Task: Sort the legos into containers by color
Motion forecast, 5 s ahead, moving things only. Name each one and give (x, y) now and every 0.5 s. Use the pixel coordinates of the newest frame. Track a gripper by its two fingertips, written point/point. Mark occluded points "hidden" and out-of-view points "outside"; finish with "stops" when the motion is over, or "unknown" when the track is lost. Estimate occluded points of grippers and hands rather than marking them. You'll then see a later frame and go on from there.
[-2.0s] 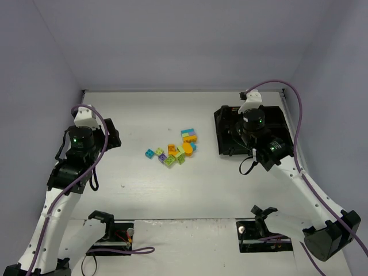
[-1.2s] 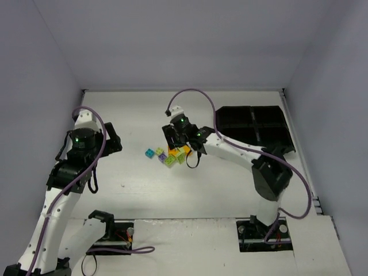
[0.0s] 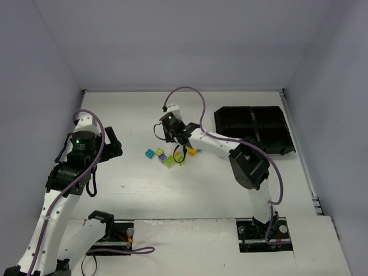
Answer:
robot's left gripper: (102, 149)/(121, 144) (104, 149)/(122, 144) (105, 149)/(123, 144) (107, 148)/(125, 143) (107, 148)/(125, 143) (106, 149)/(124, 144) (103, 151)/(122, 146) (104, 151)/(122, 146) (110, 147)/(128, 142) (114, 145)/(132, 141) (114, 144)/(132, 140)
robot's right gripper: (169, 136)/(174, 135) (220, 105)/(225, 106) (225, 114)/(229, 114) (220, 115)/(228, 116) (188, 113)/(200, 110) (151, 155)/(162, 146) (153, 159)/(161, 152) (159, 149)/(163, 146) (219, 127)/(224, 127) (224, 136)/(236, 137) (178, 134)/(190, 130)

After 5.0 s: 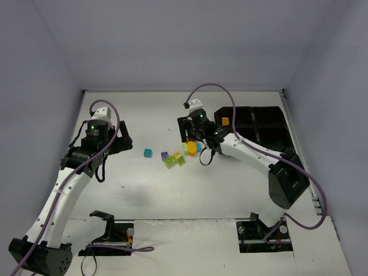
robot's left gripper: (114, 144)/(132, 140) (111, 146)/(129, 142) (110, 147)/(129, 142) (111, 147)/(129, 142) (111, 147)/(129, 142) (111, 147)/(129, 143) (111, 146)/(129, 143) (106, 149)/(125, 145) (105, 150)/(124, 146) (107, 149)/(126, 145) (114, 143)/(133, 140)
robot's right gripper: (182, 134)/(194, 130) (155, 157)/(165, 153) (162, 153)/(166, 151) (242, 99)/(247, 100) (263, 114)/(268, 116) (245, 107)/(257, 110) (159, 139)/(172, 129) (143, 165)/(153, 152) (145, 156)/(148, 152) (182, 130)/(186, 128) (263, 126)/(268, 128)

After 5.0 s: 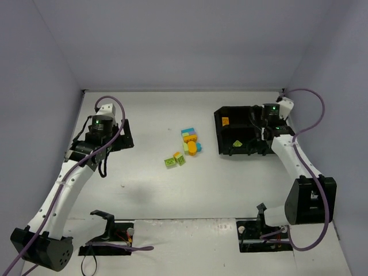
large lime brick: (170, 163) (170, 163) (170, 163) (170, 163) hidden hidden hidden hidden (228, 141) hidden (228, 141)
lime sloped brick: (181, 160) (181, 160) (181, 160) (181, 160) (185, 163) (190, 164) (191, 164) (191, 164) (191, 164) (191, 164) hidden
small orange brick: (177, 155) (177, 155) (177, 155) (177, 155) hidden hidden (187, 160) (187, 160) (187, 160) (187, 160) hidden
robot's left gripper: (114, 143)/(133, 140) (116, 141)/(135, 139) (117, 141)/(135, 139) (114, 145)/(132, 142) (113, 146)/(131, 143) (113, 146)/(131, 143) (113, 146)/(131, 143) (115, 147)/(133, 144) (119, 145)/(137, 143) (125, 142)/(143, 141) (129, 145)/(146, 145)
robot's right gripper: (263, 126)/(268, 129) (262, 134)/(272, 139) (196, 131)/(209, 128) (166, 160)/(174, 152) (164, 166)/(171, 158) (165, 169)/(170, 162) (197, 125)/(205, 123) (229, 132)/(237, 133) (221, 133)/(233, 133) (190, 158)/(199, 152) (186, 168)/(191, 164)

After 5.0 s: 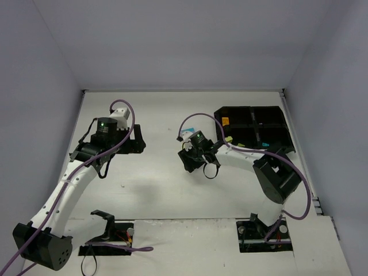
lime sloped brick: hidden hidden (174, 151) (174, 154) (174, 156) (182, 152) (201, 141) hidden (246, 141) stops
small orange brick: hidden (178, 153) (167, 149) (168, 152) (168, 153) (168, 155) (168, 153) (172, 135) (190, 114) (225, 111) (241, 121)
robot's left gripper: (129, 145)/(146, 145) (143, 144)/(156, 149) (161, 133)/(166, 146) (168, 147)/(169, 157) (170, 151)/(170, 156) (171, 152)/(171, 156) (170, 152)/(170, 156) (169, 137)/(171, 140) (188, 113)/(191, 115) (225, 109)/(227, 111) (226, 109)/(234, 112)
robot's right gripper: (185, 169)/(192, 164) (180, 160)/(183, 156) (172, 155)/(172, 150) (173, 159)/(173, 154) (173, 161)/(173, 156) (175, 160)/(175, 155) (205, 141)/(209, 138) (227, 132)/(236, 133) (232, 121)/(243, 122) (237, 129)/(248, 131) (232, 136)/(244, 138)

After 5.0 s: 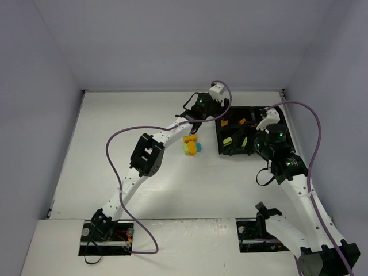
orange oval brick: (192, 148) (192, 148) (191, 149) (186, 150) (172, 155) (171, 156) (171, 156) (171, 156) (171, 156) hidden (168, 139)
pale lime curved brick: (186, 148) (186, 148) (185, 149) (180, 150) (166, 155) (164, 155) (164, 155) (164, 155) hidden hidden hidden
teal rounded brick: (198, 148) (198, 148) (197, 148) (193, 149) (180, 157) (178, 157) (178, 157) (178, 157) (178, 158) (177, 152) (175, 139)
robot's left gripper: (226, 108)/(234, 112) (194, 108)/(205, 109) (156, 130)/(168, 132) (146, 138)/(158, 140) (150, 144)/(162, 146) (159, 143)/(170, 143) (167, 140)/(175, 148) (173, 149)/(177, 160) (175, 152)/(177, 164) (174, 155)/(177, 164) (169, 136)/(174, 146)
robot's right gripper: (232, 137)/(244, 138) (223, 138)/(234, 138) (196, 145)/(204, 141) (185, 155)/(193, 149) (173, 168)/(180, 160) (186, 161)/(195, 155) (194, 160)/(203, 154) (196, 162)/(205, 156) (197, 163)/(206, 157) (198, 162)/(207, 157) (193, 148)/(202, 145)

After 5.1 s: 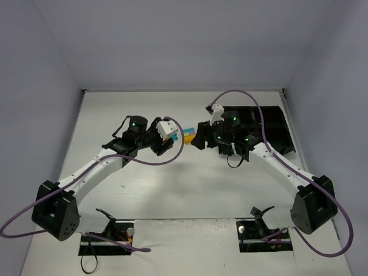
orange oval brick: (168, 139) (167, 137) (168, 137) (170, 137) (171, 137) (170, 136) (166, 122) (167, 116) (173, 108) (176, 103) (176, 101)
pale lime curved brick: hidden hidden hidden hidden hidden hidden hidden hidden (173, 114) (176, 109) (177, 106)
teal rounded brick: (174, 137) (173, 134) (173, 133) hidden hidden hidden (274, 138) hidden (282, 142) stops
robot's left gripper: (169, 135)/(174, 145) (168, 132)/(174, 141) (171, 133)/(177, 143) (171, 133)/(177, 143) (172, 138)/(178, 147) (170, 134)/(177, 141) (162, 122)/(172, 125) (162, 116)/(172, 114) (169, 109)/(176, 103) (172, 104)/(178, 97) (172, 103)/(178, 96)
robot's right gripper: (191, 143)/(200, 140) (174, 137)/(182, 135) (172, 134)/(179, 133) (171, 134)/(175, 134) (191, 122)/(194, 122) (256, 120)/(261, 123) (270, 136)/(275, 140) (241, 115)/(254, 119) (189, 117)/(201, 113) (171, 115)/(182, 110) (172, 111)/(176, 109)

